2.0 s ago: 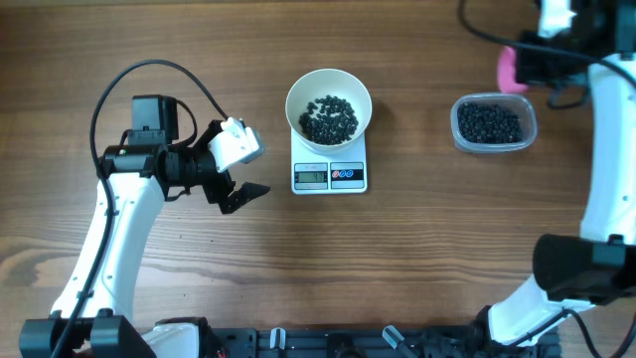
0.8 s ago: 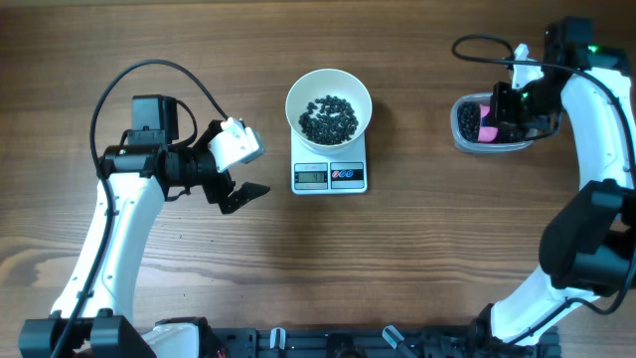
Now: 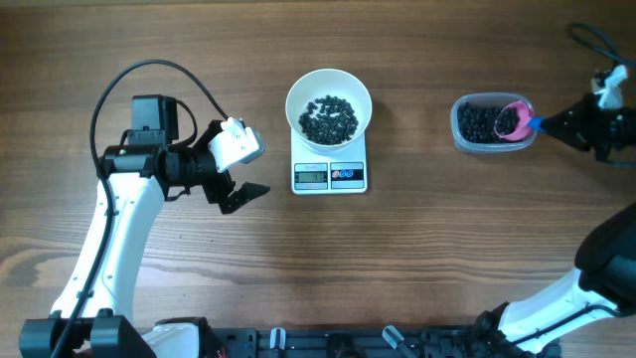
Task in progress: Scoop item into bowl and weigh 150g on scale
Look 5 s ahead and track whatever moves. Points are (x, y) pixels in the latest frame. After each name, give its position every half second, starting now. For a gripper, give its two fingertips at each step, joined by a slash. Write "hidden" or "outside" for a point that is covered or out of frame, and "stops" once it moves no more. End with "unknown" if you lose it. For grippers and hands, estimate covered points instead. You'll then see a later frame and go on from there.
pink scoop with blue handle: (522, 121) (462, 107) (402, 93) (353, 81) (351, 80) (349, 78) (390, 77) (449, 86) (524, 126) (507, 127) (495, 124)
right gripper: (541, 127)/(542, 121) (481, 112)/(482, 106) (422, 97)/(422, 90) (373, 85)/(372, 78) (362, 86)/(360, 79) (351, 87)/(348, 80) (393, 83)/(391, 76) (454, 86)/(453, 78) (518, 119)/(518, 111) (502, 125)/(502, 117) (493, 123)/(494, 115)

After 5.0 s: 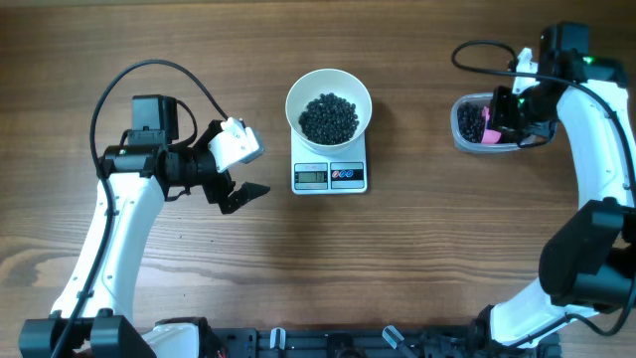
pink scoop with blue handle: (495, 124) (501, 123) (496, 123) (506, 118) (516, 112) (468, 84) (376, 84) (348, 89) hidden (351, 58) (472, 99)
right gripper: (493, 123)/(494, 115) (506, 126)/(507, 119) (499, 125)/(500, 118) (516, 124)/(517, 117) (532, 123)/(534, 117) (492, 98)/(494, 92) (399, 92)/(399, 85) (357, 92)/(355, 85) (341, 99)/(338, 92) (351, 80)/(348, 73) (471, 99)/(470, 91)

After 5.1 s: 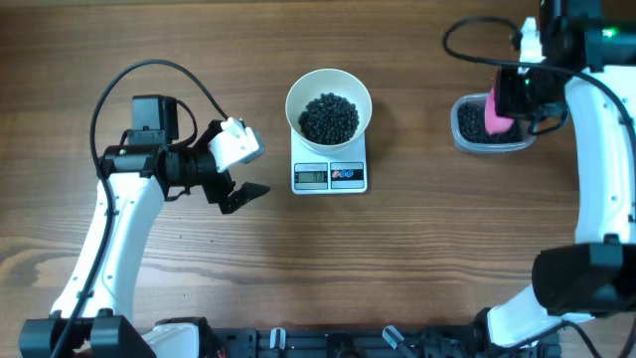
pink scoop with blue handle: (502, 109) (481, 121) (484, 122) (508, 109) (519, 122) (496, 119) (494, 117) (505, 117) (440, 86) (366, 74) (343, 74)
right gripper: (500, 105)/(500, 97) (478, 118)/(478, 110) (484, 123)/(484, 115) (503, 105)/(503, 97) (513, 118)/(513, 110) (495, 120)/(495, 112) (500, 123)/(502, 116) (520, 127)/(522, 120) (462, 101)/(464, 94) (382, 85)/(384, 78) (347, 90)/(344, 83)

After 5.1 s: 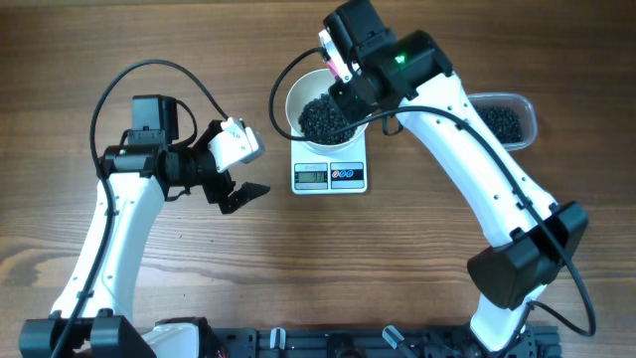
pink scoop with blue handle: (339, 74) (336, 70) (467, 37) (532, 95) (508, 121) (491, 122) (500, 116) (510, 109) (483, 86) (398, 86) (348, 103)
right gripper: (340, 91)/(336, 84) (340, 86)/(337, 79) (479, 53)/(481, 46) (542, 101)/(543, 94) (514, 122)/(514, 115) (498, 124)/(498, 117) (512, 121)/(513, 114) (527, 118)/(528, 112) (506, 99)/(508, 92) (424, 96)/(425, 89) (364, 108)/(364, 101)

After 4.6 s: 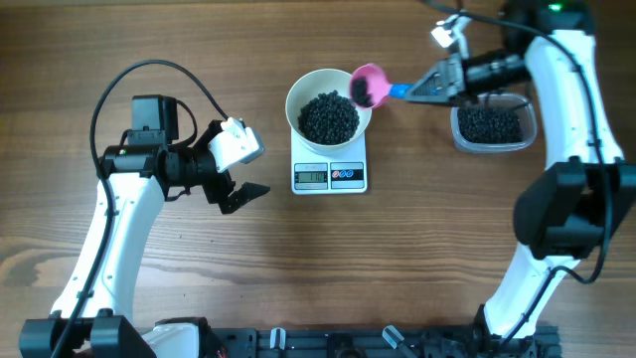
pink scoop with blue handle: (380, 87) (340, 107) hidden hidden (369, 74) (499, 93) (512, 125) hidden hidden (494, 127) (494, 127)
right gripper: (405, 96)/(406, 89) (354, 110)/(354, 103) (344, 103)/(342, 96) (337, 96)/(333, 89) (371, 90)/(368, 83) (500, 98)/(500, 90) (505, 125)/(505, 117) (495, 131)/(495, 123) (492, 134)/(492, 126) (495, 137)/(497, 130) (492, 140)/(495, 133)

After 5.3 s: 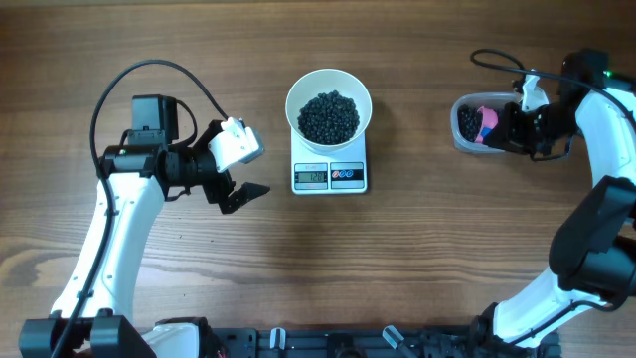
pink scoop with blue handle: (489, 126) (497, 124) (505, 122) (498, 106) (429, 87) (367, 97) (338, 94) (331, 87) (341, 78) (364, 60) (359, 48)
right gripper: (486, 140)/(489, 133) (500, 141)/(504, 134) (515, 141)/(519, 135) (511, 129)/(515, 123) (448, 108)/(452, 101) (383, 111)/(386, 104) (346, 106)/(345, 99) (335, 105)/(331, 98) (346, 95)/(342, 88) (373, 80)/(373, 73) (372, 69)/(374, 62)

